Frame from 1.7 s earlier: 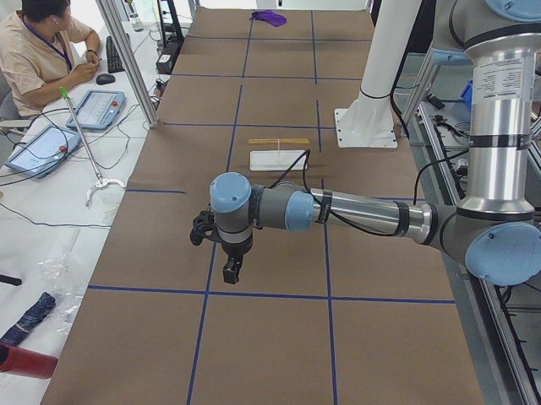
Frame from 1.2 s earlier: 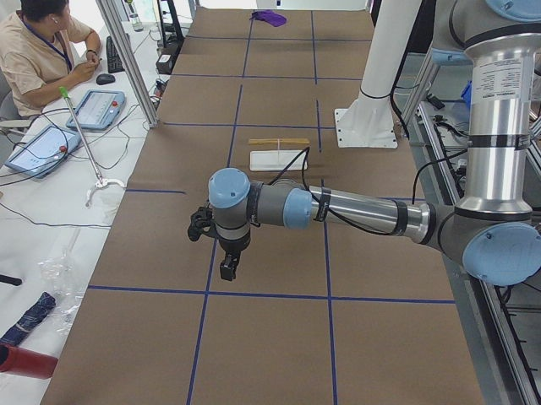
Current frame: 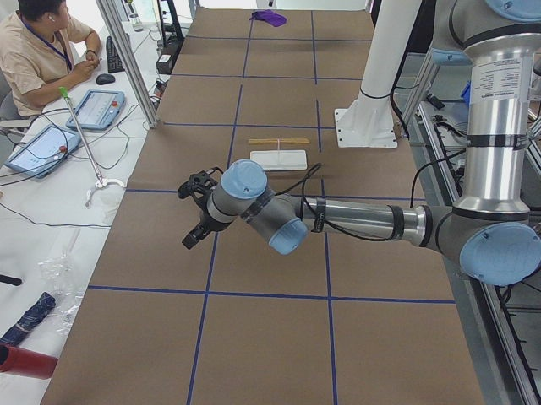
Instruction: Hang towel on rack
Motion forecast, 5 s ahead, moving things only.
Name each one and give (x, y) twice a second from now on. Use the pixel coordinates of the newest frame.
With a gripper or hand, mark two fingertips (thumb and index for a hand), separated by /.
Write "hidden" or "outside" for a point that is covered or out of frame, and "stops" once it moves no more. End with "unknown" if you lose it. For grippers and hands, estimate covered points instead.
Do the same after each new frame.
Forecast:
purple towel: (270, 18) (270, 18) (270, 18) (270, 18) (270, 18) (269, 17) (267, 17) (263, 19) (253, 26) (244, 33) (249, 53)
left gripper: (185, 247)/(188, 242) (184, 242)/(187, 237) (182, 238)/(186, 233) (182, 236)/(185, 231) (182, 236)/(186, 230) (183, 235)/(186, 230) (183, 235)/(187, 230) (185, 231)/(188, 227) (189, 223)/(192, 218) (193, 215)/(196, 210) (208, 177)/(211, 173)
right gripper: outside outside (286, 19)/(290, 19) (286, 19)/(290, 18) (286, 19)/(291, 18) (284, 18)/(288, 17) (279, 16)/(283, 15) (272, 14)/(275, 13) (258, 10)/(262, 9) (245, 7)/(248, 6) (249, 23)/(252, 22)

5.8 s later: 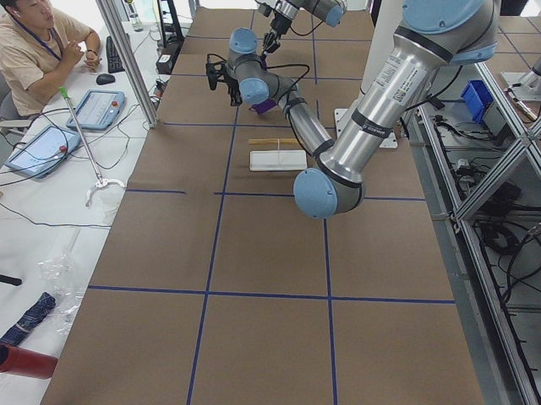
purple towel: (263, 91) (265, 92) (265, 94) (261, 100) (257, 105) (260, 116) (261, 136) (262, 147) (263, 157) hidden (264, 150)
left gripper: (234, 106)/(238, 103) (245, 91)/(249, 88) (253, 79)/(257, 77) (254, 80)/(257, 78) (254, 81)/(258, 78) (258, 99)/(261, 96) (261, 130)/(264, 127) (258, 155)/(262, 152) (255, 180)/(260, 177) (242, 197)/(245, 193) (222, 237)/(226, 233)
right gripper: (262, 57)/(265, 57) (267, 55)/(270, 55) (271, 54)/(275, 53) (273, 55)/(277, 54) (276, 56)/(280, 55) (268, 51)/(272, 51) (262, 55)/(266, 54) (260, 54)/(264, 53) (258, 52)/(261, 51) (260, 47)/(263, 46) (263, 32)/(267, 31)
hand on the left: (75, 44)/(81, 43) (59, 25)/(62, 20) (47, 11)/(47, 4) (47, 12)/(48, 4) (47, 13)/(48, 5) (47, 14)/(48, 6) (51, 19)/(53, 12) (68, 34)/(73, 31) (85, 49)/(92, 51) (90, 58)/(97, 59) (90, 62)/(97, 63)

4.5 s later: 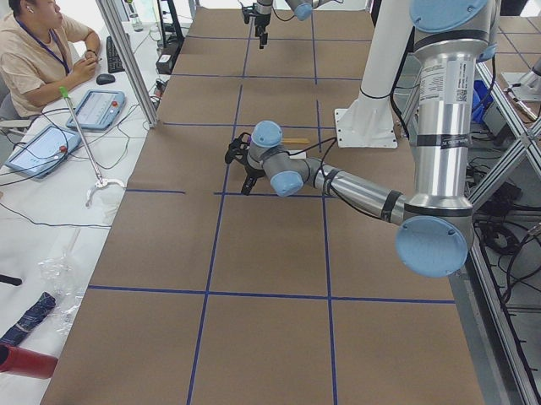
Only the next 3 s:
left gripper: (243, 195)/(247, 191) (223, 234)/(226, 230) (218, 278)/(221, 272) (225, 305)/(227, 299) (229, 302)/(232, 296) (233, 296)/(235, 290) (236, 289)/(238, 283)
right gripper: (260, 48)/(263, 46) (263, 33)/(266, 31) (270, 20)/(273, 19) (276, 15)/(279, 15) (277, 13)/(280, 12) (277, 10)/(279, 9) (276, 7)/(279, 6)
hand on the left: (90, 58)/(97, 59) (90, 62)/(97, 63) (90, 62)/(97, 64) (78, 53)/(85, 55) (68, 47)/(74, 47) (59, 44)/(64, 40) (50, 40)/(54, 32)

